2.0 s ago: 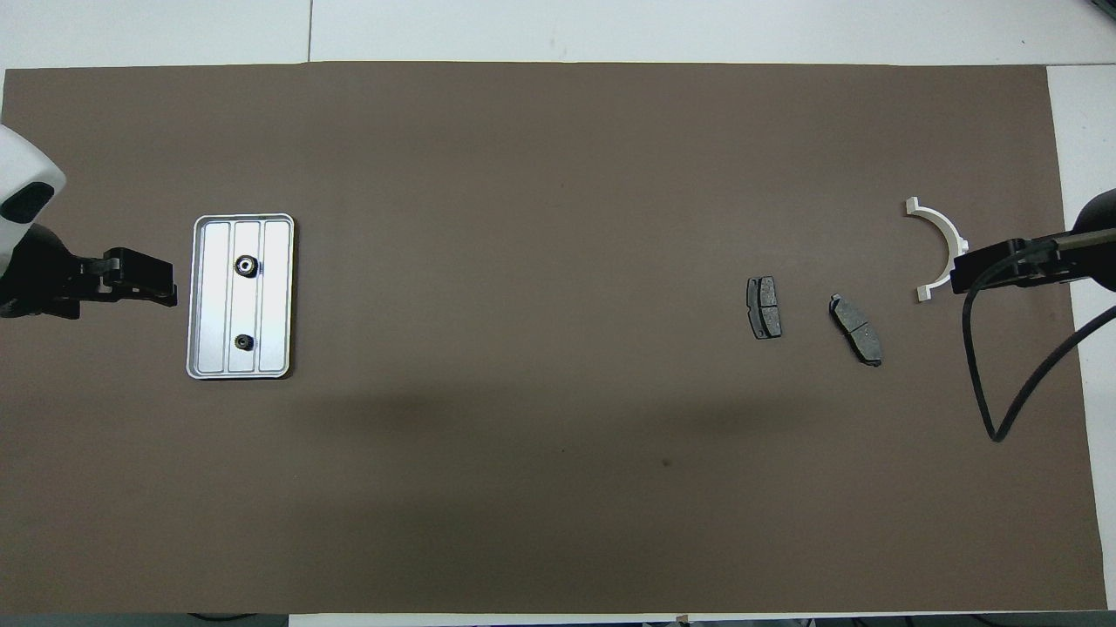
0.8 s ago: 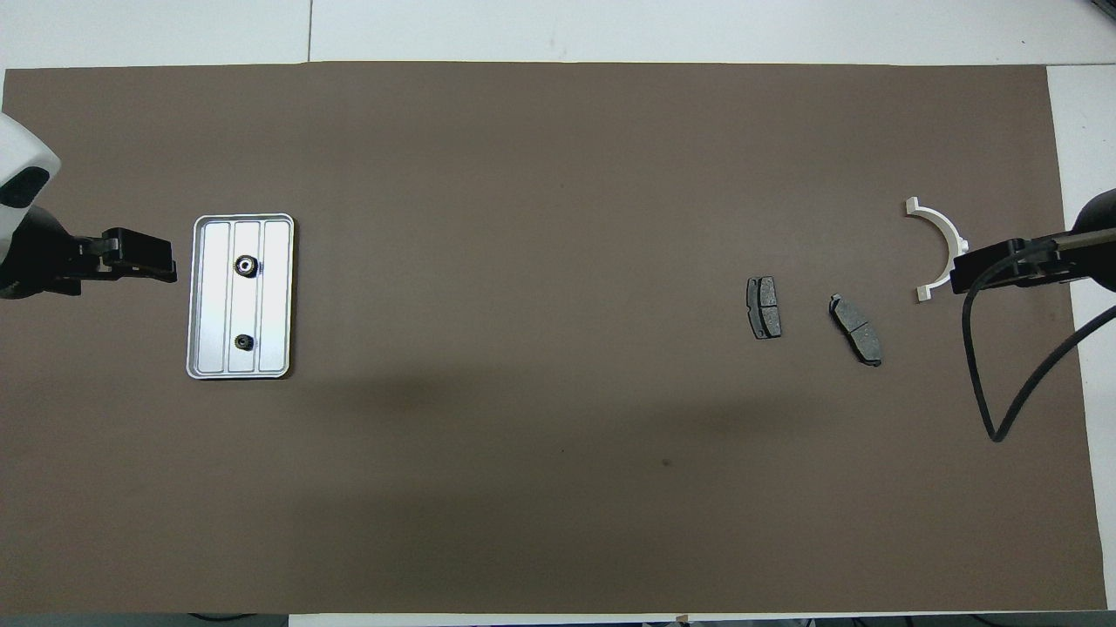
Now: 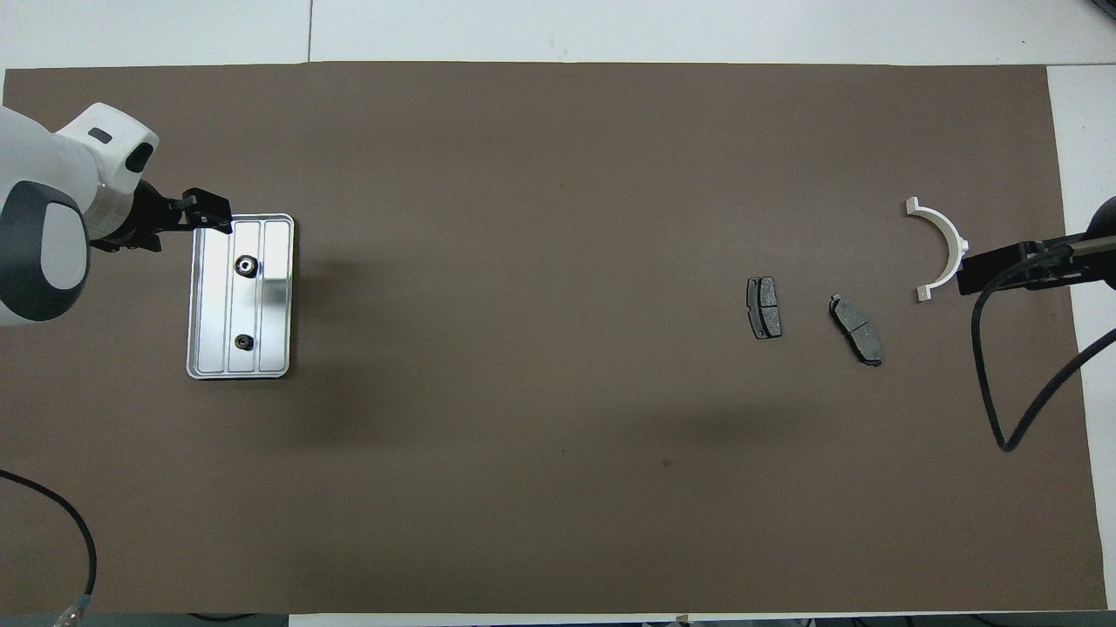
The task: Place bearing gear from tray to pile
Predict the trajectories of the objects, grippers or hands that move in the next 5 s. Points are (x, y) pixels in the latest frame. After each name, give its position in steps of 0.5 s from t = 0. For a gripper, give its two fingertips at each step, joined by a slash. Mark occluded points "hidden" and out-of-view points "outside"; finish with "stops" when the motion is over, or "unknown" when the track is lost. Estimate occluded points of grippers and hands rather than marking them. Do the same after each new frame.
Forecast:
larger black bearing gear: (246, 266) (246, 266) (246, 266) (246, 266) (247, 266) (287, 229) (440, 252) hidden hidden (483, 303) (483, 303)
robot's left gripper: (221, 224)/(155, 241) (259, 243)/(205, 262) (262, 256)/(215, 273) (262, 258)/(221, 273) (253, 260)/(231, 268) (295, 223)/(274, 235) (452, 241)/(434, 256) (487, 290)/(468, 302) (495, 290)/(466, 309) (367, 258)/(304, 285) (266, 287)/(201, 302)
robot's right gripper: (1068, 271)/(967, 282) (1073, 272)/(971, 283) (1074, 273)/(971, 283) (1074, 273)/(971, 283) (1070, 276)/(969, 286) (999, 270)/(910, 280) (971, 273)/(888, 282) (959, 277)/(877, 285) (874, 287)/(796, 288) (776, 293)/(703, 286) (647, 316)/(584, 292)

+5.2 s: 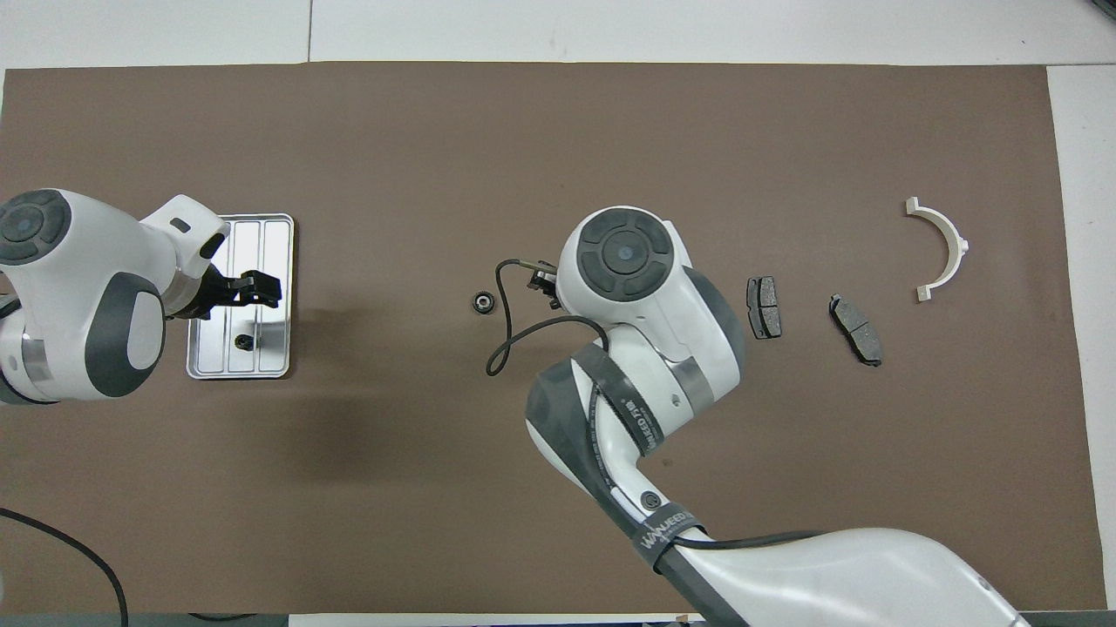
smaller black bearing gear: (244, 341) (244, 341) (244, 341) (243, 340) (229, 317) (239, 317) (301, 308) (369, 300) hidden hidden hidden
robot's left gripper: (268, 298)/(205, 310) (263, 324)/(212, 333) (253, 326)/(218, 332) (242, 328)/(230, 330) (232, 300)/(219, 303) (242, 299)/(229, 303) (255, 298)/(243, 302) (337, 278)/(325, 284) (534, 307)/(523, 313) (545, 323)/(535, 328) (538, 316)/(513, 329)
robot's right gripper: (618, 314)/(556, 290) (537, 317)/(479, 298) (520, 324)/(463, 309) (522, 321)/(468, 308) (514, 307)/(469, 293) (498, 300)/(478, 294) (524, 289)/(504, 282) (687, 215)/(660, 213) (829, 174)/(803, 177) (815, 194)/(793, 198) (811, 192)/(789, 195)

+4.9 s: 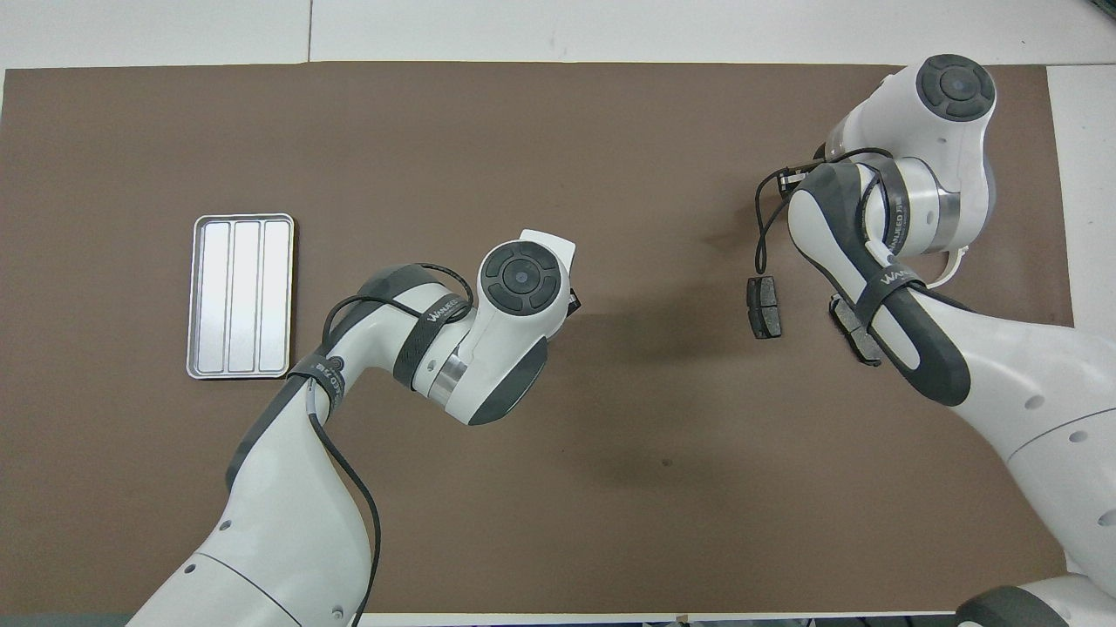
robot's left gripper: (539, 320)/(520, 331) (437, 255)/(377, 286) (261, 266)/(183, 294) (196, 309)/(108, 338) (185, 311)/(96, 334) (183, 296)/(98, 315) (192, 294)/(107, 312) (176, 291)/(86, 310) (171, 292)/(80, 311) (196, 294)/(105, 309) (189, 293)/(98, 310)
robot's right gripper: (812, 191)/(791, 194) (807, 194)/(778, 199) (790, 199)/(726, 205) (637, 271)/(569, 257) (561, 332)/(499, 313) (572, 334)/(514, 314) (576, 339)/(518, 320) (577, 352)/(519, 338) (570, 351)/(529, 342) (557, 346)/(543, 342) (617, 291)/(601, 289)

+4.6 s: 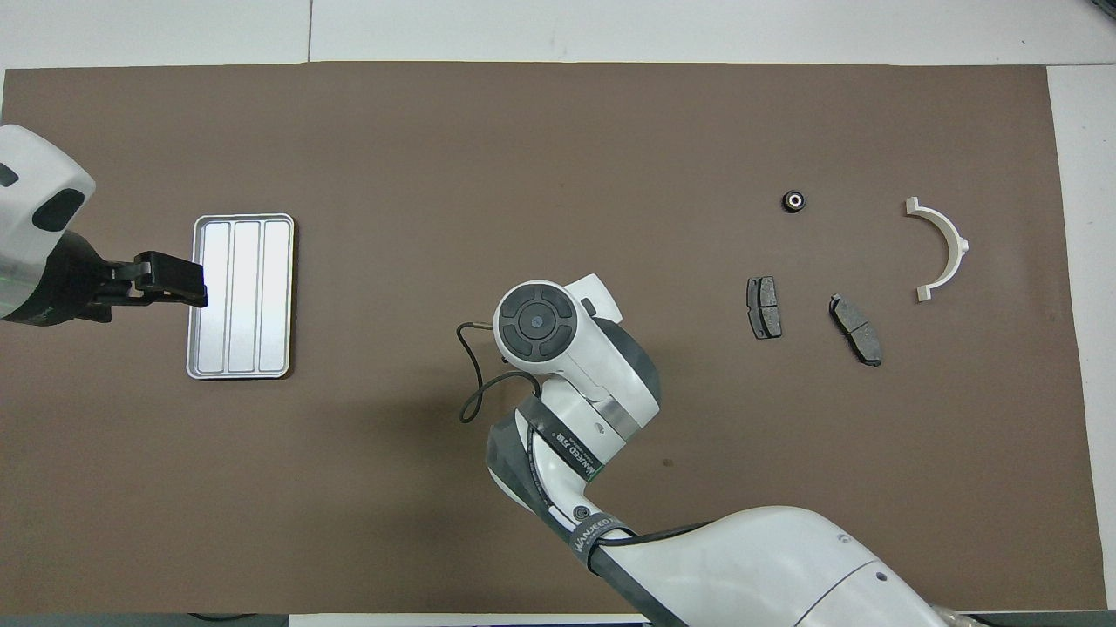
robot's right gripper: (558, 345)/(543, 341) (642, 274)/(624, 272) (803, 201)/(786, 204) (849, 191)/(834, 195) (852, 189)/(837, 194) (868, 180)/(818, 197) (878, 173)/(820, 193) (885, 171)/(826, 191) (935, 165)/(865, 186) (1040, 231)/(949, 250) (1066, 294)/(969, 307)

